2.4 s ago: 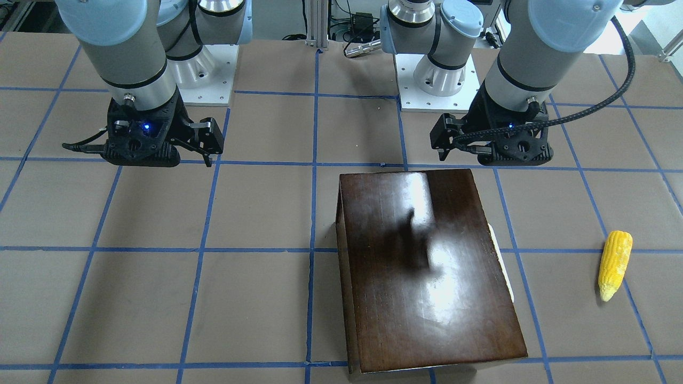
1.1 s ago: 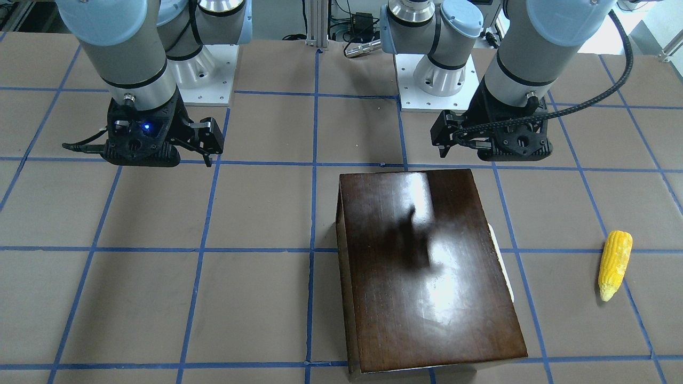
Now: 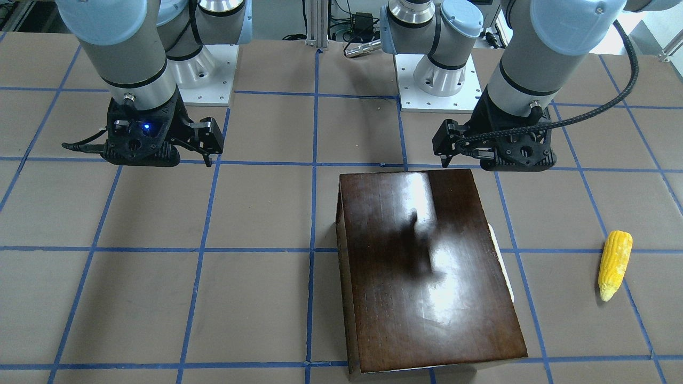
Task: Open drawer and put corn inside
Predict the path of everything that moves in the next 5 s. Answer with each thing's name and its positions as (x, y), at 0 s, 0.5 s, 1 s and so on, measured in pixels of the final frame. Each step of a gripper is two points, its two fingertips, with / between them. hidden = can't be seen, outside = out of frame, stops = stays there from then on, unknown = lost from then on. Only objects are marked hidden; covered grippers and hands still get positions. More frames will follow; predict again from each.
robot's left gripper: (494, 164)/(445, 164) (493, 165)/(443, 166) (490, 166)/(441, 166) (548, 170)/(500, 176) (604, 197)/(556, 204) (602, 226)/(561, 233) (586, 259)/(547, 263) (568, 272)/(531, 270) (552, 274)/(516, 269) (535, 272)/(502, 266) (525, 268)/(492, 262)

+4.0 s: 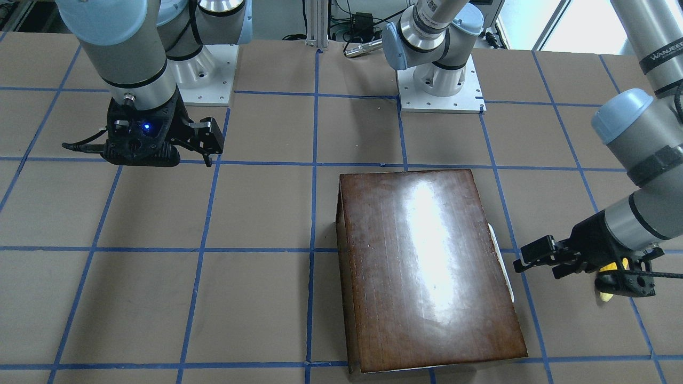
wooden drawer with white handle: (435, 265) (435, 265) (435, 265) (436, 265) (437, 265) (439, 265) (441, 265) (445, 265) (449, 265) (454, 265) (459, 264)
robot's left gripper: (551, 274)/(515, 269) (535, 272)/(501, 266) (524, 268)/(492, 262) (518, 265)/(486, 259) (516, 264)/(485, 259) (520, 266)/(489, 260) (525, 268)/(494, 261) (529, 268)/(498, 261) (537, 268)/(505, 260) (541, 270)/(510, 262) (548, 273)/(516, 263)

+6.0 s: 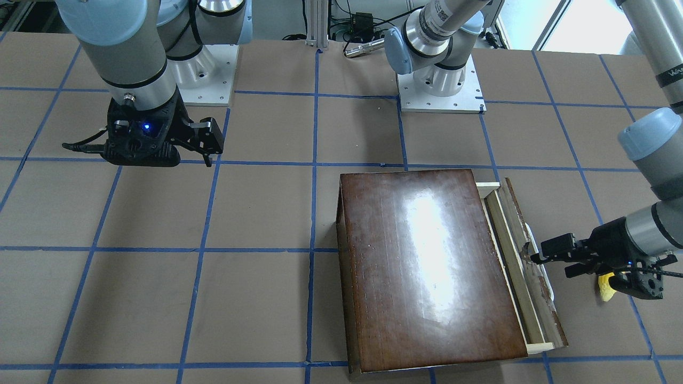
yellow corn cob: (615, 263) (615, 263) (615, 263) (615, 263) (615, 263) (615, 263) (615, 263) (615, 263) (618, 264) (633, 267) (648, 270)
wooden drawer with white handle: (473, 263) (477, 263) (485, 263) stops
robot's left gripper: (563, 273)/(532, 263) (569, 274)/(537, 263) (577, 272)/(545, 261) (587, 272)/(555, 259) (599, 270)/(566, 257) (629, 260)/(593, 245) (656, 256)/(617, 237) (647, 261)/(610, 241) (630, 261)/(597, 243) (622, 260)/(605, 250) (647, 261)/(629, 253)

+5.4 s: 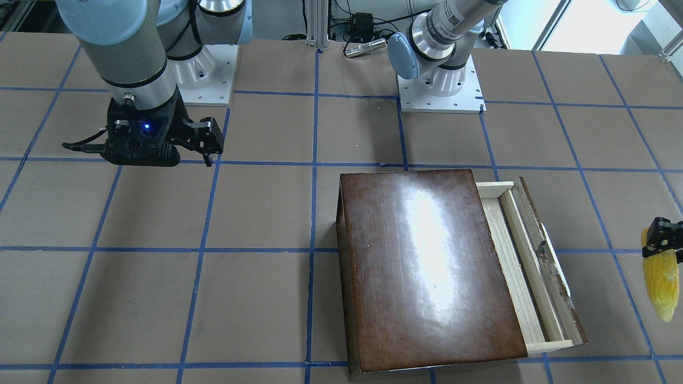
yellow corn cob: (661, 272) (644, 260) (614, 252) (557, 254) (540, 261) (525, 268) (523, 270) stops
robot's left gripper: (664, 261)/(644, 254) (654, 247)/(640, 243) (608, 232)/(593, 230) (553, 235)/(540, 234) (535, 245)/(522, 244) (522, 253)/(511, 251) (517, 259)/(507, 258) (538, 257)/(501, 253) (548, 249)/(506, 245) (553, 234)/(507, 230) (506, 218)/(456, 213)

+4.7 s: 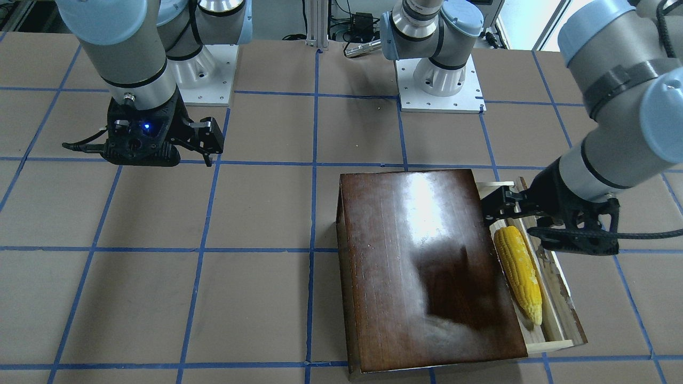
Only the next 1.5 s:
robot's left gripper: (536, 227)/(487, 223) (488, 209)/(438, 204) (470, 186)/(420, 181) (470, 178)/(421, 172)

